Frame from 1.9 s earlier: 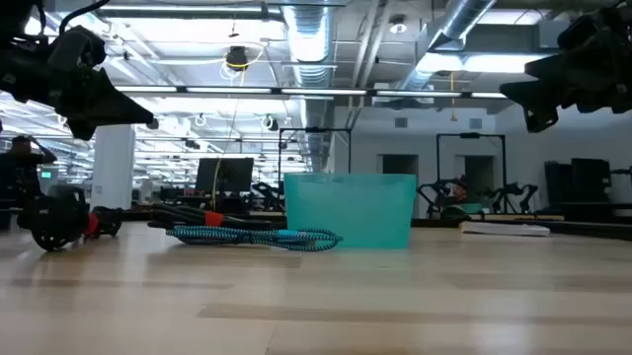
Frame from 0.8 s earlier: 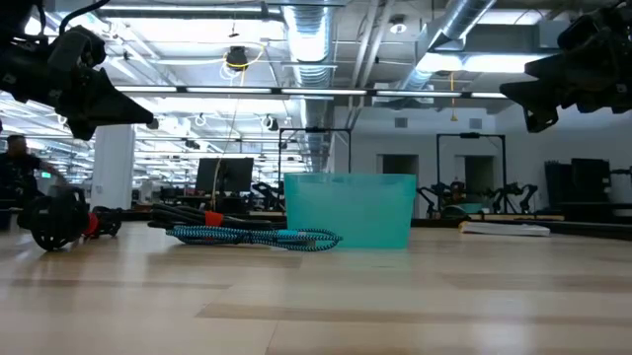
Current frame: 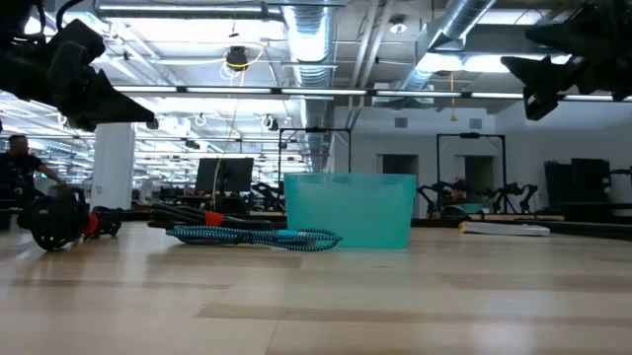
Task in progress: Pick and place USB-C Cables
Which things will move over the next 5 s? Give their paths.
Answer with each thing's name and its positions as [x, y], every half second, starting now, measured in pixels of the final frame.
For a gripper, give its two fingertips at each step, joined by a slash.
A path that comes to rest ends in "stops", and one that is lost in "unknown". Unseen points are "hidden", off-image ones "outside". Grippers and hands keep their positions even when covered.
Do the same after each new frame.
robot's left gripper: [152, 120]/[152, 120] [156, 109]/[156, 109] [155, 110]/[155, 110] [161, 63]/[161, 60] [160, 27]/[159, 21] [162, 51]/[155, 32] [184, 88]/[175, 69] [191, 126]/[187, 114] [235, 142]/[237, 141] [258, 151]/[261, 147] [256, 154]/[259, 150]
robot's right gripper: [525, 35]/[501, 65] [508, 32]/[492, 65] [500, 61]/[489, 91] [503, 25]/[490, 58] outside/[442, 2] outside/[409, 13] [387, 12]/[390, 54] [390, 186]/[404, 206] [382, 190]/[399, 209] [331, 44]/[346, 72] [319, 76]/[323, 80]

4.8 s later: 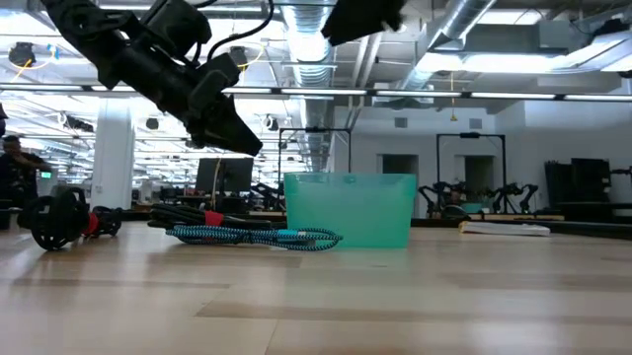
small black USB cable bundle: [265, 225] [265, 225] [265, 225] [265, 225] [265, 225] [265, 225] [265, 225] [265, 225] [258, 219] [237, 194] [220, 151]
robot's left gripper: [257, 153]/[261, 149] [257, 154]/[259, 149] [257, 155]/[258, 150] [255, 156]/[257, 152] [250, 163]/[252, 159] [266, 172]/[270, 169] [277, 220]/[280, 220] [271, 243]/[272, 244] [260, 234]/[260, 234] [220, 193]/[220, 193] [210, 149]/[210, 149]
robot's right gripper: [322, 39]/[330, 47] [323, 155]/[326, 155] [311, 199]/[312, 196] [315, 210]/[314, 206] [302, 183]/[302, 182] [316, 89]/[316, 99] [340, 34]/[340, 50] [340, 19]/[341, 38] [361, 14]/[359, 34] outside outside/[447, 2]

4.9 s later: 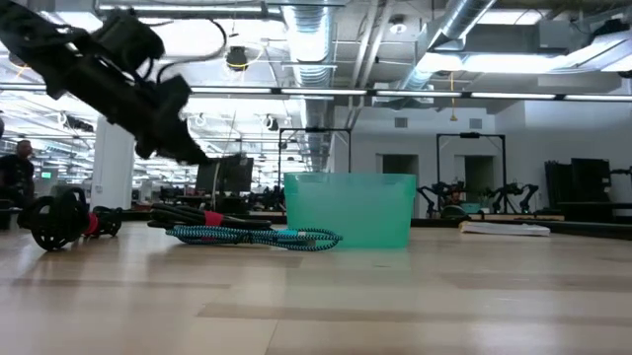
small black USB cable bundle: [217, 161] [230, 110] [244, 72] [270, 81] [308, 87] [322, 94] [336, 102] [343, 106] [337, 121] [337, 124] [338, 145]
robot's left gripper: [209, 160]/[209, 160] [221, 102]/[221, 102] [241, 80]/[241, 80] [268, 87]/[268, 87] [309, 101]/[309, 101] [333, 118]/[333, 118] [332, 113]/[332, 113] [331, 118]/[331, 118] [319, 130]/[319, 130] [321, 130]/[321, 130] [332, 120]/[331, 120]
robot's right gripper: outside [416, 32]/[420, 55] [401, 50]/[407, 75] [399, 55]/[407, 79] [400, 55]/[407, 79] [400, 56]/[407, 80] [401, 62]/[409, 86] [400, 72]/[410, 94] [403, 80]/[413, 101] stops

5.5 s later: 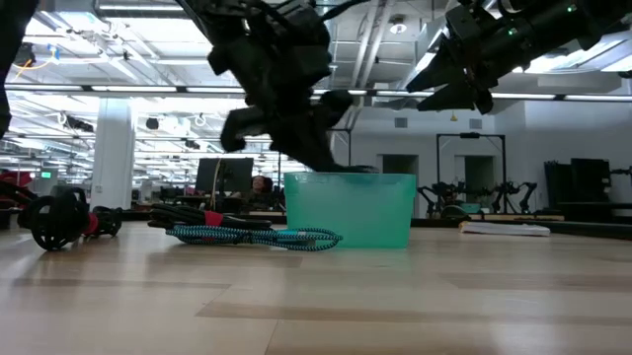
translucent teal plastic bin: [350, 210] [350, 210] [312, 209] [311, 209] [322, 209] [323, 209] [323, 209] [322, 209] [317, 209] [308, 209] [308, 209]
small black USB cable bundle: [341, 172] [335, 194] [320, 219] [324, 228] [334, 230] [336, 231] [336, 231] [335, 231] [329, 231] [318, 231] [318, 231]
thick black cable with red strap: [209, 219] [209, 219] [195, 220] [185, 222] stops
robot's left gripper: [328, 173]/[328, 173] [324, 192]/[324, 192] [327, 214]/[320, 217] [349, 193]/[339, 199] [359, 112]/[349, 116] [208, 64]/[198, 57] [182, 56]/[173, 47] [179, 60]/[172, 50] [181, 61]/[174, 52] stops
robot's right gripper: [406, 89]/[417, 109] [408, 96]/[420, 114] [409, 97]/[420, 115] [409, 97]/[420, 115] [409, 97]/[421, 116] [411, 98]/[422, 117] [388, 80]/[394, 118] [339, 180]/[359, 196] [312, 248]/[337, 250] [316, 254]/[330, 255] [310, 238]/[310, 238]

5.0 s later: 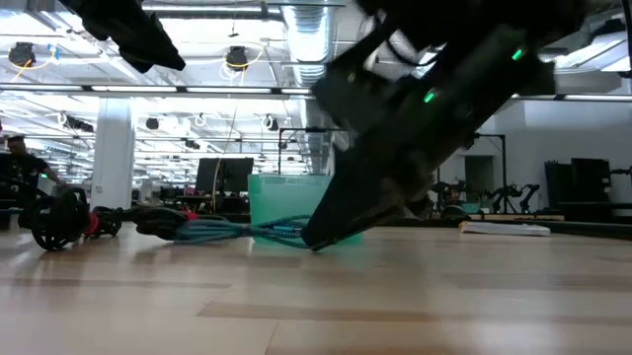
blue and black braided cable: [253, 232] [262, 99] hidden hidden hidden hidden hidden hidden hidden hidden hidden
robot's left gripper: [182, 65]/[176, 57] [183, 66]/[178, 57] [191, 67]/[188, 60] [208, 45]/[206, 38] outside outside outside outside outside outside outside
robot's right gripper: [310, 238]/[310, 238] [300, 109]/[300, 109] [289, 48]/[289, 48] outside outside outside outside outside outside outside outside

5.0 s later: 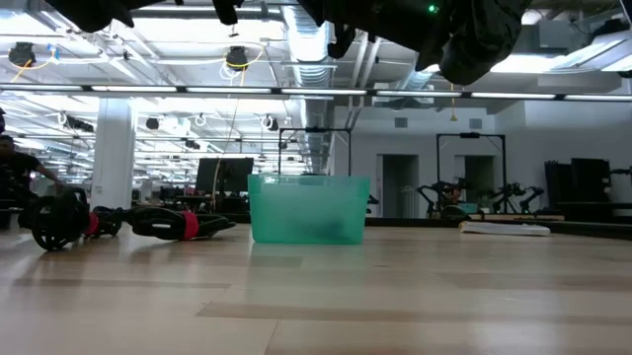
blue and black braided cable: hidden hidden hidden hidden hidden [285, 1] [291, 13] [302, 61] [313, 109] [331, 97] [300, 117]
robot's left gripper: outside outside outside outside outside outside [303, 2]/[303, 2] [327, 73]/[327, 73] [326, 134]/[326, 134] [335, 114]/[335, 114] [302, 134]/[302, 134]
robot's right gripper: outside outside outside outside outside/[321, 4] outside outside outside/[502, 23] [511, 6]/[501, 29] [510, 12]/[501, 34] [508, 22]/[500, 43]

